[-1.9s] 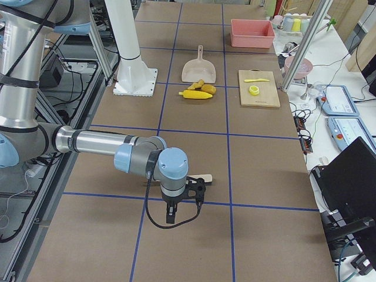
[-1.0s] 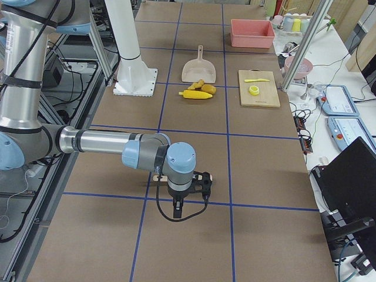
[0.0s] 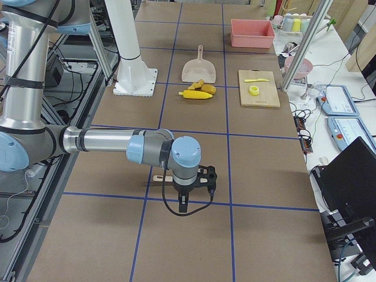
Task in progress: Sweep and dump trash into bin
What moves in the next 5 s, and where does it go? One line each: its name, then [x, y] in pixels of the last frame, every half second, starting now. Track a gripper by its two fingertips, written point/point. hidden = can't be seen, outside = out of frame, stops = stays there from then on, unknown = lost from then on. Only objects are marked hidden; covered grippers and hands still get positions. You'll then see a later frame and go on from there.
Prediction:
robot's left gripper: outside/[204, 2] outside/[208, 0] [222, 7]/[215, 10] [223, 19]/[214, 21] [223, 26]/[212, 28] [221, 34]/[209, 35] [213, 42]/[201, 42] [208, 50]/[196, 50] [203, 56]/[191, 56] [204, 55]/[192, 55] [207, 56]/[196, 56]
robot's right gripper: [184, 186]/[183, 207] [183, 187]/[182, 209] [182, 189]/[181, 211] [181, 189]/[180, 211] [184, 182]/[181, 203] [184, 166]/[182, 186] [175, 164]/[172, 182] [171, 163]/[168, 180] [170, 169]/[168, 185] [168, 170]/[166, 186] [165, 170]/[163, 186]

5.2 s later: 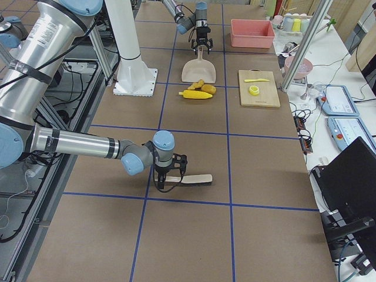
beige hand brush with black bristles: [183, 180] [184, 180] [184, 179] [188, 168] [197, 139] [200, 120] [200, 106] [196, 102] [194, 99] [193, 96] [193, 93]
robot's right gripper: [164, 171]/[162, 187] [162, 174]/[160, 187] [159, 179]/[158, 184] [161, 169]/[161, 174] [172, 139]/[172, 143] [179, 116]/[180, 119] [178, 104]/[179, 107] [174, 99]/[174, 102] [172, 96]/[172, 99] [171, 92]/[171, 96] [172, 89]/[171, 92]

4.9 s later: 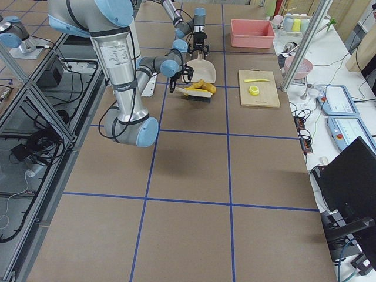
beige hand brush with black bristles: [193, 94] [194, 90] [195, 86] [196, 82] [197, 78] [198, 77] [198, 77] [195, 80] [192, 82] [190, 82] [191, 78]
yellow corn cob: [196, 92] [196, 90] [196, 87] [197, 85] [196, 83] [196, 82] [196, 81] stops
brown potato: [209, 88] [210, 85] [212, 83] [213, 80] [212, 77] [211, 76] [210, 76] [210, 76] [210, 76] [210, 75] [209, 72]
tan ginger root: [196, 85] [197, 83] [198, 81] [198, 79] [197, 77] [196, 77] [196, 76] stops
robot's right gripper: [171, 90]/[171, 93] [173, 87]/[173, 90] [174, 82]/[174, 85] [175, 78]/[175, 82] [176, 76]/[176, 79] [176, 74]/[176, 77] [177, 77]/[178, 80] [178, 80]/[179, 83] [169, 80]/[169, 83] [168, 79]/[168, 82] [169, 76]/[170, 79]

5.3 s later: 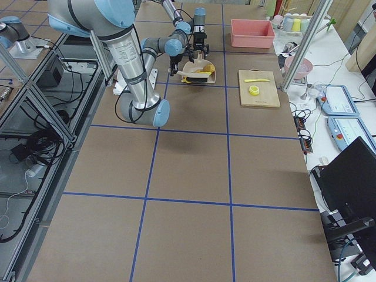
beige hand brush with black bristles: [191, 76] [194, 75] [196, 76] [199, 78] [202, 86] [204, 104] [204, 125] [204, 146] [200, 160] [198, 163] [197, 167]
beige dustpan: [199, 68] [199, 68] [199, 68] [199, 68] [199, 68] [199, 68] [200, 68] [200, 67] [202, 64] [216, 55] [229, 45]
yellow corn cob: [196, 78] [197, 76] [198, 75] [198, 74] [199, 74] [199, 74] [199, 74] [200, 74] [202, 69] [216, 59] [230, 48]
brown potato: [209, 69] [208, 69] [207, 69] [207, 69] [207, 69] [207, 68] [207, 68] [206, 67] [208, 62] [219, 53] [231, 42]
tan ginger root: [197, 72] [195, 71] [195, 70] [195, 70] [194, 70] [194, 70] [194, 70] [194, 69] [197, 64] [209, 55] [219, 48]
robot's left gripper: [204, 63]/[192, 62] [204, 63]/[192, 62] [204, 63]/[192, 62] [204, 63]/[192, 62] [204, 63]/[192, 62] [204, 63]/[192, 62] [202, 64]/[194, 64] [200, 64]/[196, 64] [201, 62]/[196, 62] [209, 55]/[205, 56] [222, 44]/[219, 45]
robot's right gripper: [171, 74]/[171, 77] [173, 72]/[174, 75] [176, 71]/[176, 74] [180, 71]/[180, 75] [181, 80]/[181, 84] [184, 97]/[183, 100] [183, 122]/[183, 126] [179, 141]/[179, 146] [176, 156]/[175, 160] [172, 161]/[172, 165] [172, 162]/[171, 166]

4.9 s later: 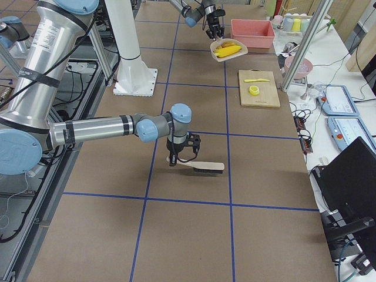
beige hand brush with black bristles: [197, 166] [196, 169] [195, 171] [193, 171] stops
beige dustpan: [227, 48] [239, 31] [248, 18] [246, 16] [245, 15] [244, 13] [243, 12] [242, 10] [241, 11] [239, 13] [227, 28]
yellow corn cob: [228, 51] [242, 31] [252, 18] [250, 23] [249, 28] [248, 31] stops
brown potato: [229, 45] [240, 28] [248, 16] hidden hidden hidden hidden hidden hidden hidden hidden
robot's left gripper: [220, 47]/[216, 47] [235, 31]/[232, 32] [237, 21]/[237, 21] [234, 19]/[235, 17] [232, 17]/[234, 15] [232, 15]/[235, 13] [232, 15]/[235, 13] [230, 13]/[231, 12] [231, 11]/[228, 12] [232, 13]/[228, 14] [229, 21]/[225, 23]
robot's right gripper: [172, 161]/[172, 166] [172, 165]/[171, 170] [170, 167]/[170, 172] [170, 167]/[169, 172] [169, 167]/[169, 171] [169, 161]/[168, 175] [169, 160]/[167, 175] [171, 160]/[170, 177] [175, 167]/[172, 186] [170, 180]/[167, 200] [167, 186]/[162, 208]

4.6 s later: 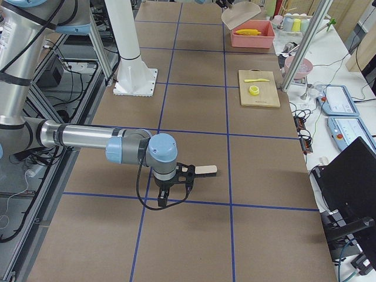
beige dustpan: [239, 14] [222, 33] [209, 48] [204, 53] [199, 59] [196, 63] [198, 64] [199, 65] stops
robot's left gripper: [232, 13]/[228, 15] [226, 25]/[222, 27] [207, 47]/[202, 48] [196, 59]/[192, 59] [196, 59]/[192, 59] [199, 58]/[195, 58] [201, 61]/[197, 60] stops
robot's right gripper: [169, 182]/[165, 203] [167, 187]/[161, 208] [168, 187]/[162, 208] [169, 184]/[164, 205] [169, 184]/[163, 206] [166, 186]/[161, 208] [168, 187]/[163, 208] [174, 185]/[170, 206] [184, 182]/[182, 203] stops

